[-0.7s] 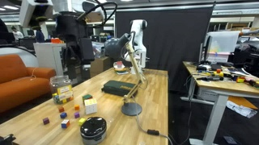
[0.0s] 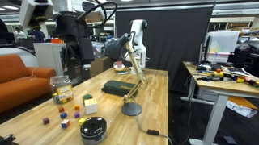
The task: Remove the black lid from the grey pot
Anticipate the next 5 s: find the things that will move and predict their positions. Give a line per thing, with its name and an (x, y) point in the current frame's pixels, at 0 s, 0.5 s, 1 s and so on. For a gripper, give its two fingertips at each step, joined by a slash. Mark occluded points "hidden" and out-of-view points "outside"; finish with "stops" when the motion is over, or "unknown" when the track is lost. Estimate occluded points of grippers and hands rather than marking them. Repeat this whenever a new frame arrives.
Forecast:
gripper: (86, 79)/(73, 79) (84, 78)/(70, 77) (88, 83)/(73, 80) (89, 83)/(74, 80) (94, 86)/(80, 83) (99, 98)/(87, 92) (100, 98)/(88, 91) (101, 107)/(91, 99) (105, 118)/(96, 109) (102, 119)/(95, 108) (101, 121)/(93, 110)

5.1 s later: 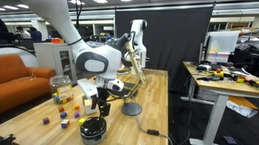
black lid: (93, 126) (93, 126) (93, 125) (93, 125) (94, 122) (93, 116) (80, 116) (73, 119) (66, 122) (59, 128) (58, 135)
gripper: (101, 121)/(93, 110) (98, 127)/(92, 116) (98, 127)/(92, 117) (96, 123)/(93, 119) (96, 123)/(94, 119) (97, 112)/(94, 109) (84, 113)/(81, 110) (71, 119)/(69, 115) (66, 120)/(65, 116) (61, 125)/(60, 120) (61, 134)/(60, 129)

